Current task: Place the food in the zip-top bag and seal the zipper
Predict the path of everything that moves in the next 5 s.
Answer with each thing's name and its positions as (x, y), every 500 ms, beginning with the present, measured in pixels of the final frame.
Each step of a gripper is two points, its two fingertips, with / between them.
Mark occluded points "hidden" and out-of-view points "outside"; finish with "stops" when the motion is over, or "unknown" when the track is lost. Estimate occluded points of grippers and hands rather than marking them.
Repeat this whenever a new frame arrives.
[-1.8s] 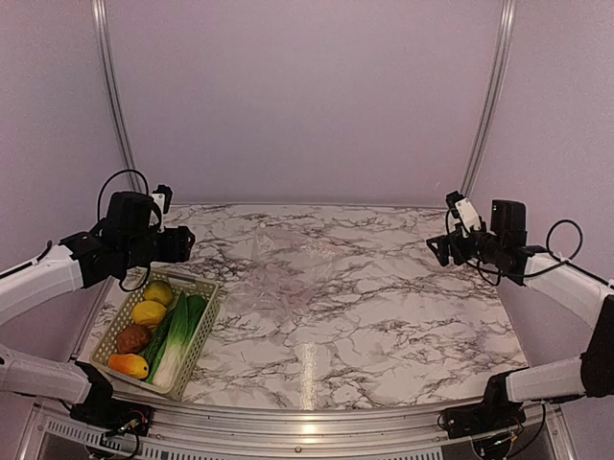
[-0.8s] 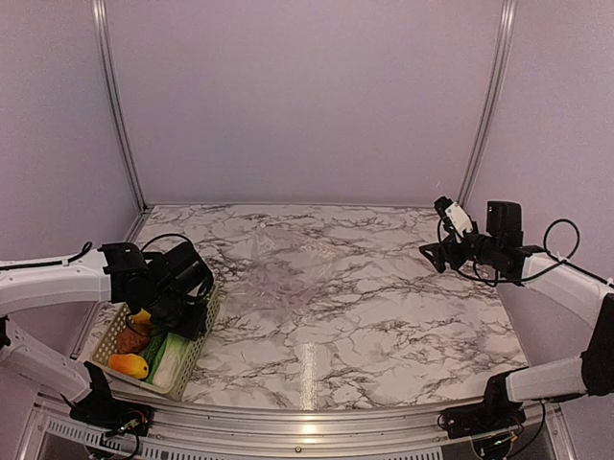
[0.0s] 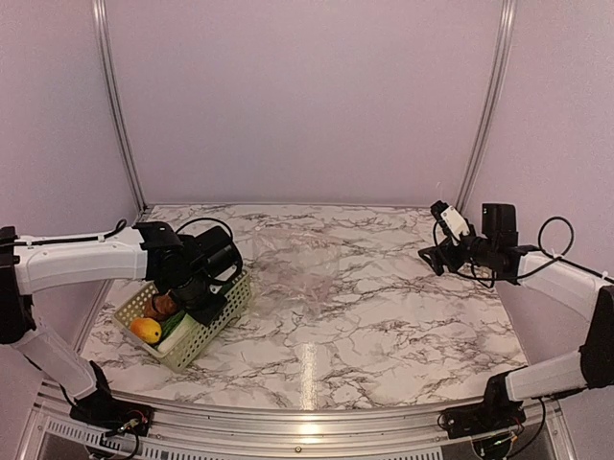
pale green perforated basket: (184, 315) (193, 297) stops
clear zip-top bag: (293, 272) (293, 280) (293, 280) (295, 282) (299, 281) (332, 279) (339, 280) (341, 283) (344, 286) (343, 280) (343, 244)
green-yellow round fruit: hidden (224, 265) (230, 276) stops
orange-yellow oblong fruit: (146, 330) (146, 304) hidden hidden (152, 297) stops
brown potato: (161, 308) hidden hidden hidden (180, 286) stops
robot's left gripper: (209, 313)/(210, 315) (200, 315)/(201, 317) (190, 325)/(190, 329) (199, 256)/(216, 287) (232, 223)/(263, 233) (262, 248)/(286, 243) (289, 261)/(310, 251) (280, 268)/(301, 256) (289, 282)/(308, 267) (310, 256)/(312, 255) (313, 198)/(313, 198)
robot's right gripper: (419, 253)/(443, 232) (407, 251)/(425, 230) (352, 244)/(359, 232) (311, 290)/(312, 265) (324, 298)/(324, 297) (369, 279)/(369, 279) (374, 271)/(374, 271) (377, 275)/(377, 275) (378, 274)/(378, 274) (378, 282)/(378, 281) (383, 261)/(385, 243)

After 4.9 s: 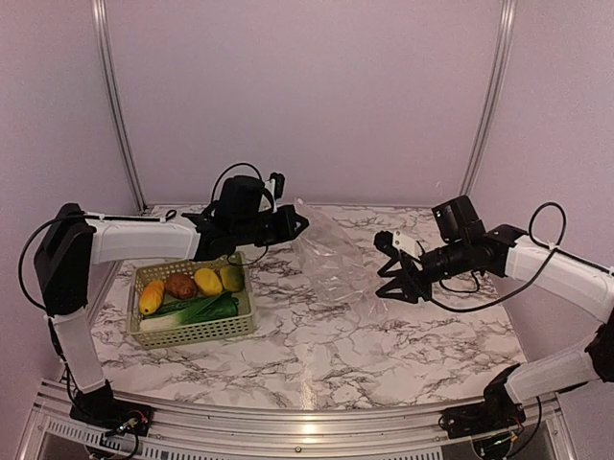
clear zip-top bag: (336, 263) (354, 231) (335, 232) (285, 216) (301, 269) (309, 293) (309, 293) (336, 262) (357, 226) (354, 224) (362, 218)
robot's left gripper: (307, 224)/(307, 224) (316, 211)/(316, 211) (321, 218)/(321, 218) (281, 161)/(281, 161) (321, 227)/(321, 227) (326, 253)/(326, 253) (327, 254)/(327, 254) (331, 233)/(335, 255) (277, 199)/(304, 220) (226, 226)/(257, 233) (196, 267)/(226, 273)
robot's right gripper: (378, 293)/(381, 274) (403, 240)/(401, 220) (404, 220)/(401, 201) (430, 252)/(426, 220) (408, 212)/(412, 193) (391, 264)/(387, 241) (380, 270)/(378, 260) (378, 265)/(378, 265) (420, 181)/(420, 181) (382, 237)/(382, 237) (397, 202)/(397, 202)

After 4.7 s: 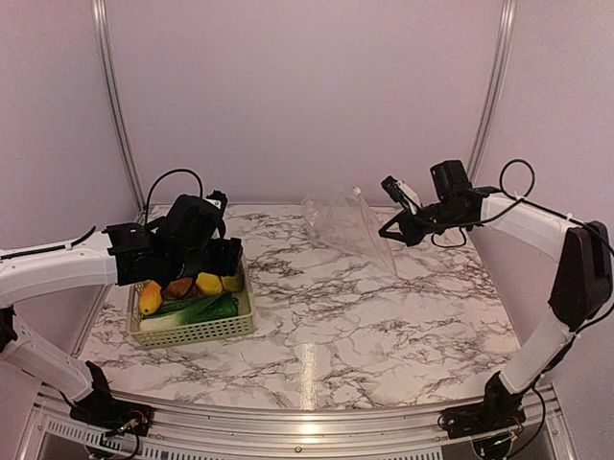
clear zip-top bag: (350, 229) (373, 209) (377, 211) (376, 215) (374, 214) (383, 217) (383, 225) (362, 238) (357, 235) (356, 235) (365, 238)
green-yellow round fruit: (231, 278) (231, 278) (233, 279) (234, 280) (235, 279) (240, 252) (260, 228) (311, 227) (333, 236) (332, 233) (340, 233)
robot's left gripper: (210, 246)/(241, 251) (185, 266)/(215, 270) (215, 266)/(240, 267) (222, 267)/(242, 269) (226, 269)/(242, 269) (221, 234)/(236, 232) (247, 212)/(260, 210) (301, 219)/(312, 219) (322, 227)/(334, 227) (317, 226)/(329, 224) (332, 224)/(344, 222)
robot's right gripper: (380, 233)/(380, 233) (411, 191)/(411, 191) (395, 208)/(396, 208) (390, 213)/(390, 213) (390, 217)/(390, 217) (439, 168)/(439, 168) (362, 236)/(362, 236) (345, 237)/(345, 237) (346, 230)/(347, 230) (348, 232)/(349, 232) (343, 236)/(343, 236)

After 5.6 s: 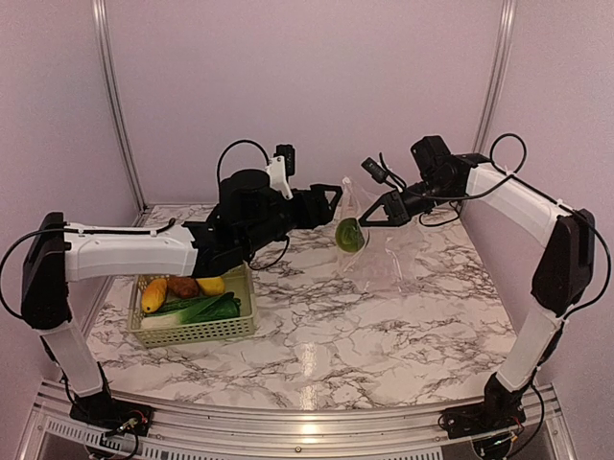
clear zip-top bag: (377, 241) (377, 241) (380, 241) (372, 233) (362, 224) (353, 214) (358, 220) (366, 230) (373, 238) (358, 234) (327, 270)
green-yellow round fruit: (351, 235) (350, 236) (356, 234) (352, 240) (346, 247) (340, 254) (349, 260) (362, 267) (373, 272) (365, 270) (354, 268)
robot's left gripper: (313, 196)/(340, 192) (327, 240)/(342, 235) (345, 260)/(353, 257) (322, 215)/(322, 214) (332, 218)/(333, 218) (340, 225)/(340, 225) (340, 226)/(347, 224) (265, 215)/(293, 210) (188, 256)/(218, 249) (187, 286)/(210, 273) (202, 289)/(222, 277)
robot's right gripper: (361, 223)/(361, 223) (361, 223)/(361, 223) (360, 222)/(360, 222) (382, 202)/(382, 202) (384, 195)/(388, 195) (372, 201)/(380, 202) (368, 203)/(368, 203) (397, 154)/(397, 154) (361, 208)/(361, 208) (351, 218)/(351, 218) (314, 276)/(314, 276)

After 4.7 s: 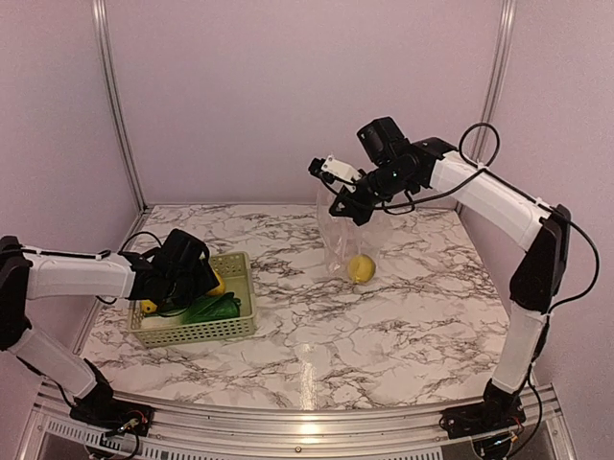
clear zip-top bag: (351, 232) (327, 274) (339, 256) (337, 244) (330, 241) (326, 238) (325, 244) (331, 238) (342, 233) (337, 236) (333, 239)
yellow lemon: (210, 282) (215, 282) (216, 264) (240, 228) (309, 231) (309, 243) (310, 245) (339, 268) (354, 270) (352, 271) (350, 272)
robot's left gripper: (194, 290)/(214, 277) (207, 287)/(225, 276) (204, 274)/(220, 266) (233, 230)/(247, 223) (304, 238)/(318, 235) (302, 249)/(317, 245) (299, 243)/(314, 238) (294, 233)/(326, 224) (281, 212)/(314, 201) (289, 241)/(312, 237) (309, 230)/(309, 230)
robot's right gripper: (331, 215)/(331, 215) (329, 278)/(329, 278) (340, 259)/(340, 259) (324, 239)/(324, 239) (318, 234)/(318, 234) (320, 232)/(321, 232) (318, 244)/(318, 244) (331, 227)/(331, 227) (333, 225)/(333, 225) (332, 232)/(332, 232) (338, 235)/(343, 228)

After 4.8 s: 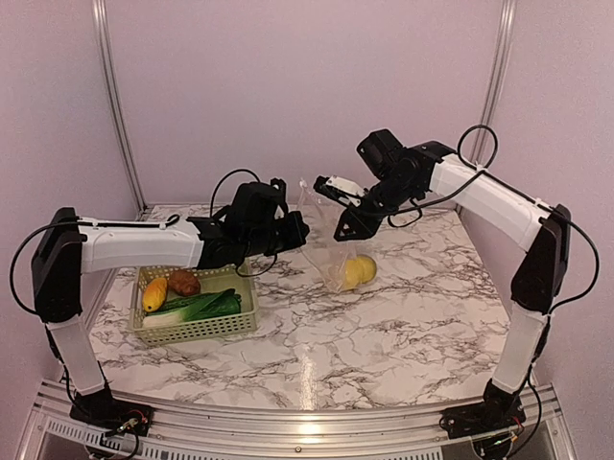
clear zip-top bag: (333, 241) (332, 237) (368, 217) (390, 196) (373, 229) (353, 240) (351, 241) (351, 241) (348, 239) (335, 232) (319, 242)
green-yellow round fruit: (363, 268) (364, 267) (379, 247) (404, 218) (391, 227) (382, 239) (381, 241) (381, 241) (376, 243) (357, 254) (333, 265)
yellow lemon: (348, 273) (352, 270) (371, 251) (396, 226) (385, 231) (373, 245) (372, 246) (372, 246) (368, 248) (351, 253) (330, 264)
green and white bok choy: (197, 309) (197, 309) (197, 309) (197, 309) (197, 309) (197, 309) (198, 311) (208, 308) (224, 247) (254, 192) (300, 183)
green cucumber: (186, 302) (186, 302) (186, 302) (186, 302) (186, 302) (186, 302) (190, 301) (195, 299) (204, 298) stops
robot's left gripper: (307, 230)/(308, 230) (309, 232)/(310, 231) (305, 226)/(334, 218) (201, 225)/(238, 215) (206, 272)/(235, 279) (220, 284)/(242, 300) (220, 296)/(235, 317) (229, 298)/(232, 302) (223, 210)/(225, 212) (241, 158)/(242, 159) (290, 150)/(291, 151)
robot's right gripper: (337, 238)/(340, 233) (343, 227)/(343, 227) (392, 181)/(392, 181) (423, 149)/(423, 149) (378, 209)/(378, 209) (356, 220)/(356, 220) (354, 223)/(354, 223) (355, 224)/(355, 224) (354, 229)/(354, 229) (347, 215)/(347, 215) (338, 207)/(338, 207)

